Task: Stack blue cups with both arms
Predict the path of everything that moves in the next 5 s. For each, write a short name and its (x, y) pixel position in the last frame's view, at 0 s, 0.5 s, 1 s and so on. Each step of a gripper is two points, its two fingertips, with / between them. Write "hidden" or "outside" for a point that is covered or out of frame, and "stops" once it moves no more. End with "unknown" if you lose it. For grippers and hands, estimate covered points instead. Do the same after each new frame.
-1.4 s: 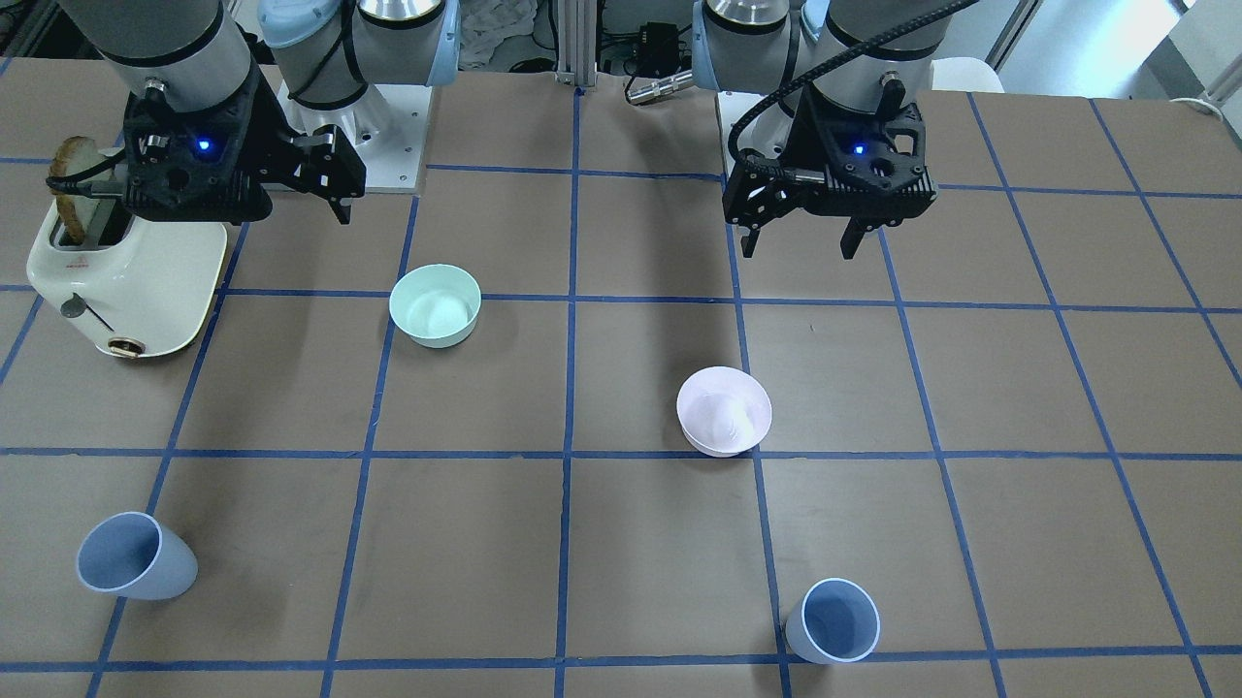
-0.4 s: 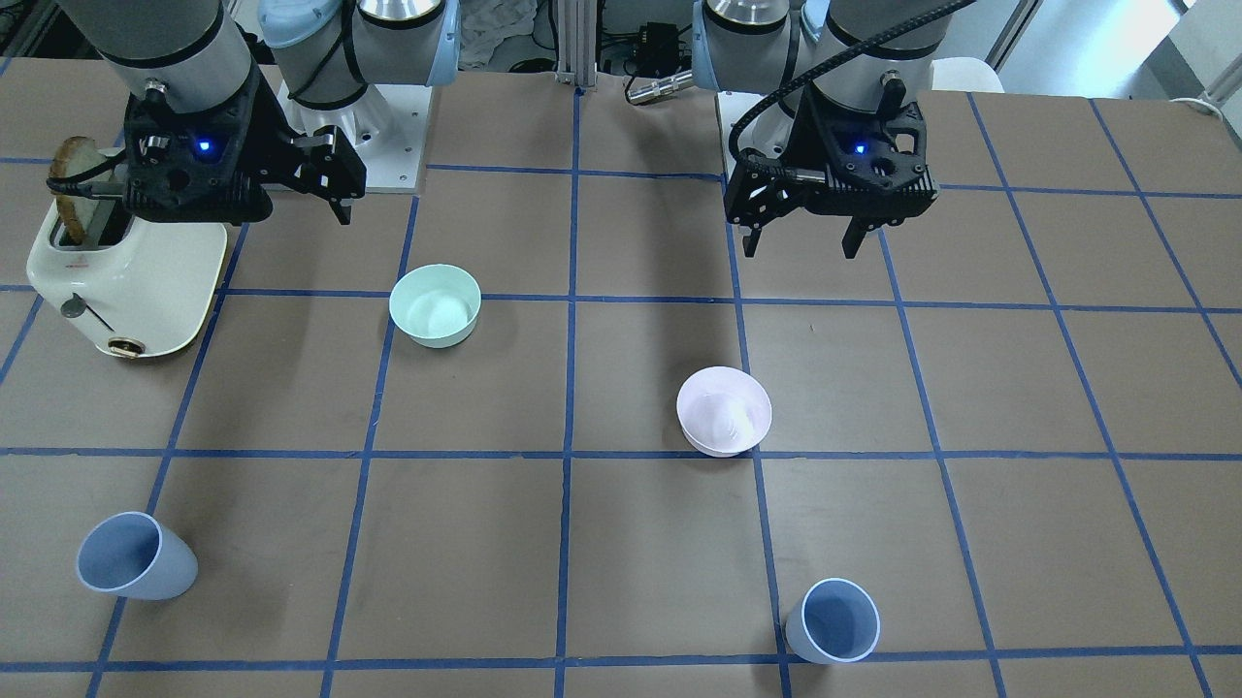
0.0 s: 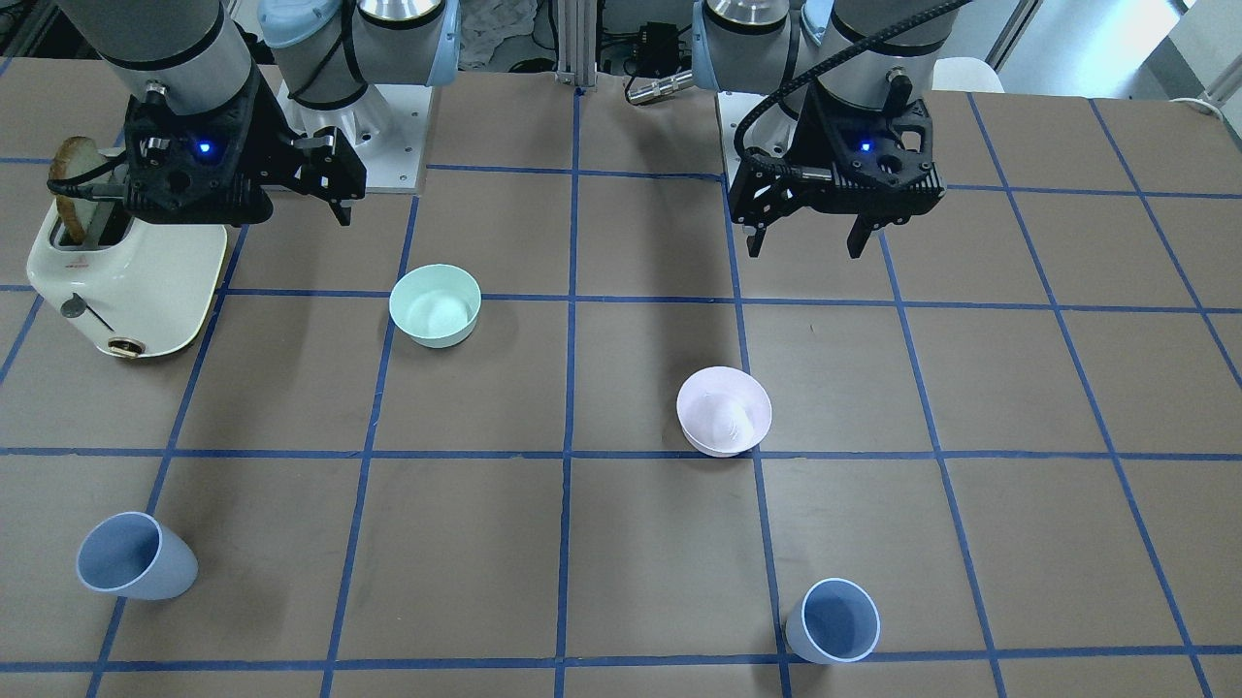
blue cup: (136, 556) (136, 556) (136, 556) (136, 556) (136, 556) (136, 556) (136, 556) (136, 556) (136, 554) (135, 543) (134, 531)
blue cup: (833, 622) (833, 622) (833, 622) (833, 622) (833, 622) (781, 592) (726, 561) (669, 527) (594, 472) (587, 456) (580, 440)
robot's left gripper: (844, 257)/(753, 256) (860, 336)/(764, 336) (879, 546)/(782, 546) (859, 632)/(771, 632) (833, 630)/(773, 630) (811, 624)/(789, 624) (773, 594)/(769, 594) (626, 523)/(622, 522) (551, 460)/(548, 460) (551, 436)/(547, 436) (555, 434)/(539, 435)
robot's right gripper: (343, 218)/(245, 219) (334, 233)/(236, 235) (305, 275)/(205, 279) (254, 342)/(155, 340) (186, 457)/(83, 451) (99, 519)/outside (94, 541)/outside (110, 540)/(16, 549) (123, 540)/(32, 549) (134, 544)/(58, 551) (110, 540)/(95, 542)

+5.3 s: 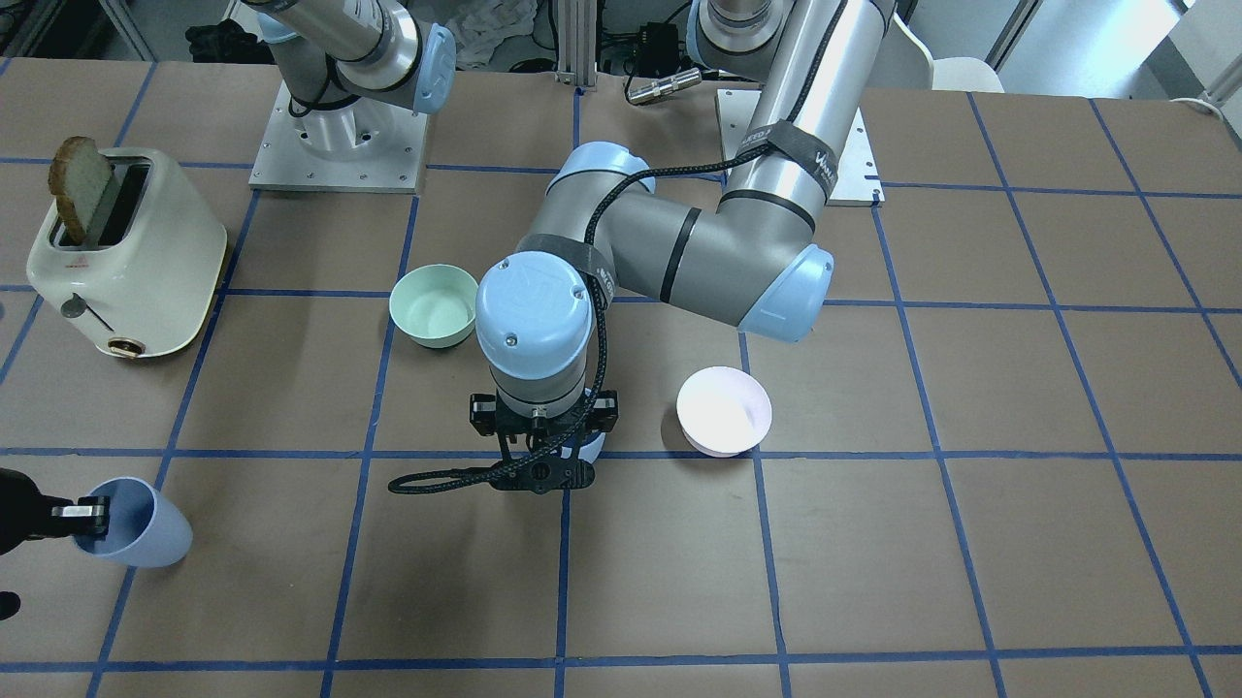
blue cup: (134, 523) (151, 461) (267, 391) (384, 375) (493, 384) (563, 392) (568, 397) (573, 402) stops
robot's left gripper: (578, 434)/(520, 436) (662, 394)/(567, 390) (809, 273)/(705, 268) (857, 258)/(762, 261) (860, 279)/(766, 281) stops
robot's right gripper: (102, 524)/(97, 525) (115, 468)/(110, 469) (210, 384)/(205, 384) (402, 348)/(397, 348) (499, 370)/(495, 370) (526, 382)/(521, 381) (535, 385)/(531, 385) (540, 387)/(536, 387) (557, 390)/(509, 387) (525, 392)/(435, 387) (389, 323)/(291, 311)

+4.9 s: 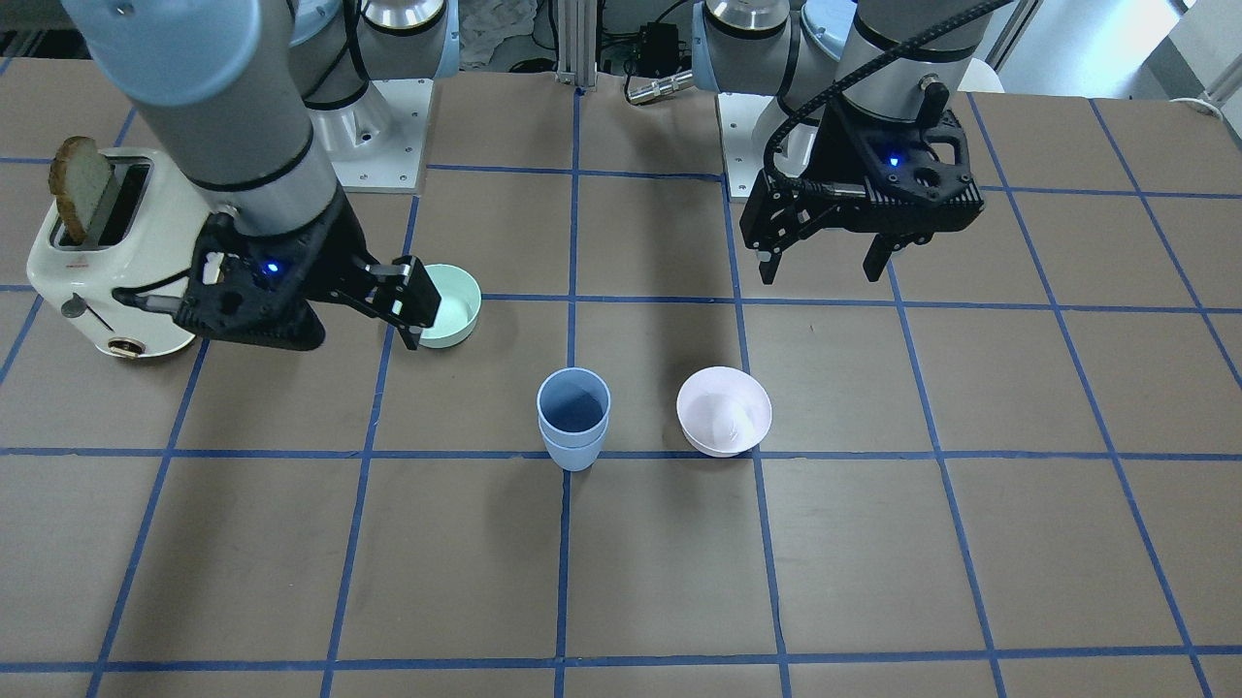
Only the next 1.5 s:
robot's right gripper: (412, 342)/(315, 330) (330, 256)/(225, 242) (340, 233)/(236, 221) (345, 219)/(242, 208)

